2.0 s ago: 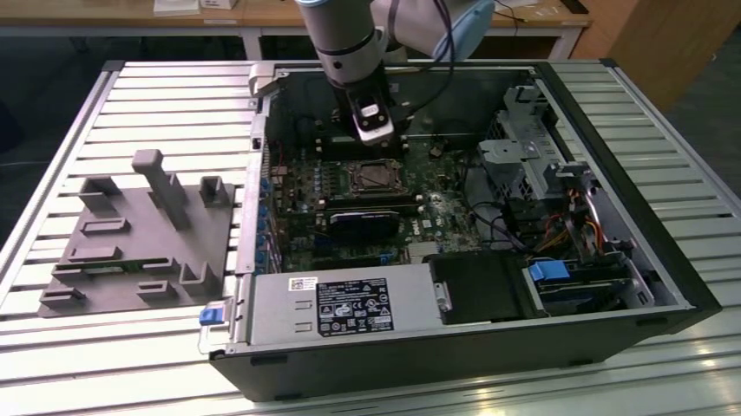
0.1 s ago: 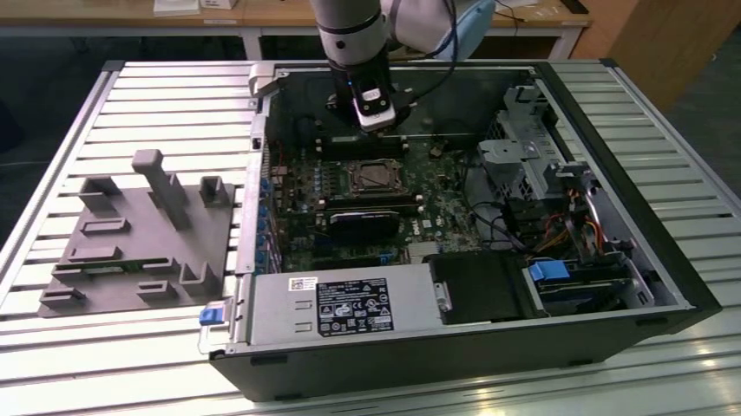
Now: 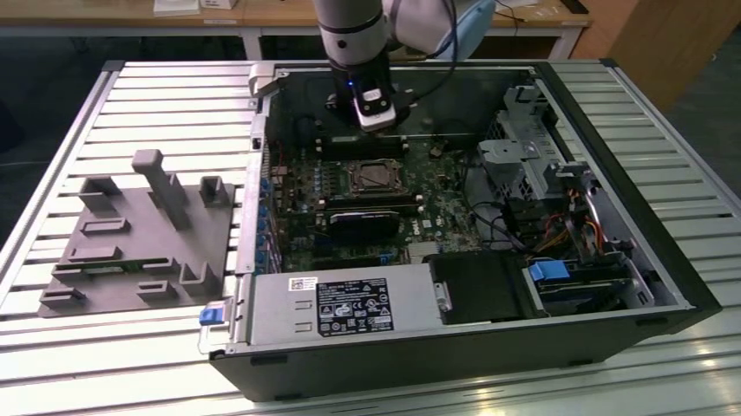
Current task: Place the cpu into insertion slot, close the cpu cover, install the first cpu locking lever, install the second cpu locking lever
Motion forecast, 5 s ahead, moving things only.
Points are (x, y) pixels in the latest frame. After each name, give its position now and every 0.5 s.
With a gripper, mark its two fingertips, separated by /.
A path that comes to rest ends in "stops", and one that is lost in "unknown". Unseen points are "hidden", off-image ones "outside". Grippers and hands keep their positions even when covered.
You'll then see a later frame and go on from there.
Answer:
gripper: (375, 149)/(375, 149) (369, 151)/(368, 151) (365, 154)/(364, 153) (365, 158)/(365, 158) (366, 162)/(366, 162) (366, 164)/(366, 164) (370, 164)/(370, 164) (375, 165)/(375, 165) (375, 170)/(375, 170) stops

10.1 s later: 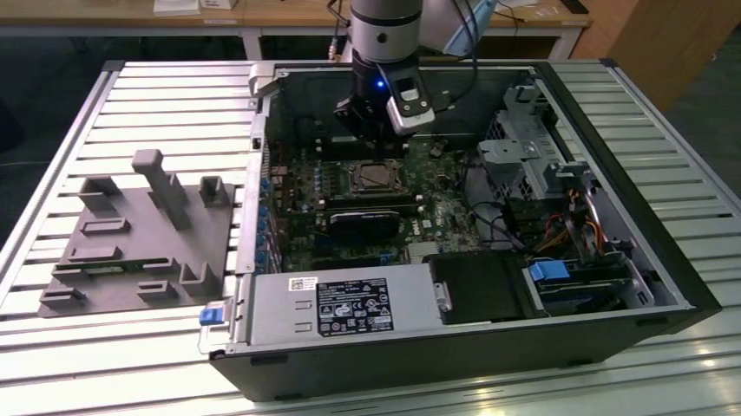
gripper: (380, 162)/(380, 162) (380, 166)/(380, 166) (382, 174)/(382, 174) (383, 178)/(382, 178) (381, 181)/(381, 181) (379, 182)/(379, 182) (375, 184)/(375, 184) (371, 186)/(371, 186) stops

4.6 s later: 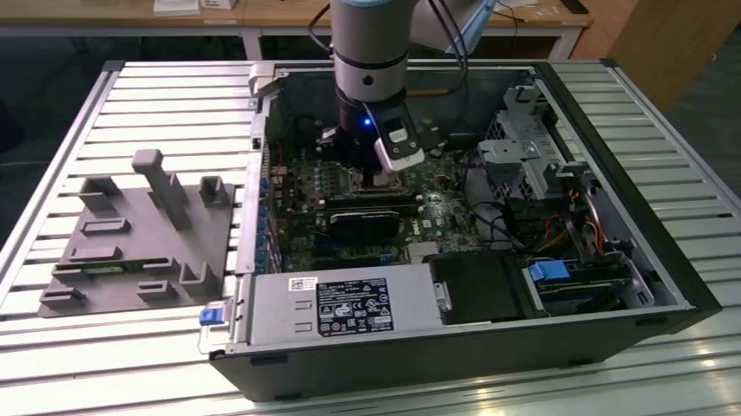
gripper: (369, 187)/(369, 187) (366, 188)/(365, 188) (364, 191)/(364, 191) (362, 192)/(362, 192) (361, 194)/(361, 194) (359, 194)/(359, 194) (358, 194)/(357, 194) stops

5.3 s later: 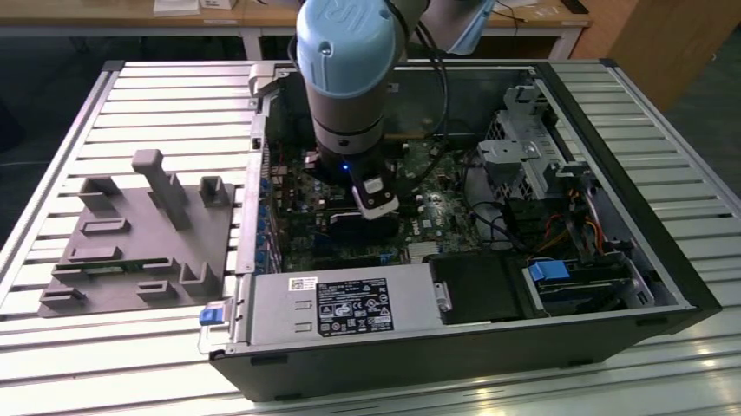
gripper: (353, 195)/(352, 195) (352, 195)/(352, 195) (352, 196)/(352, 196) (352, 196)/(352, 196) (352, 196)/(352, 196) (352, 195)/(352, 195) (352, 192)/(352, 192) (353, 189)/(352, 189) (361, 189)/(361, 189) (371, 188)/(371, 188) (377, 188)/(377, 188)

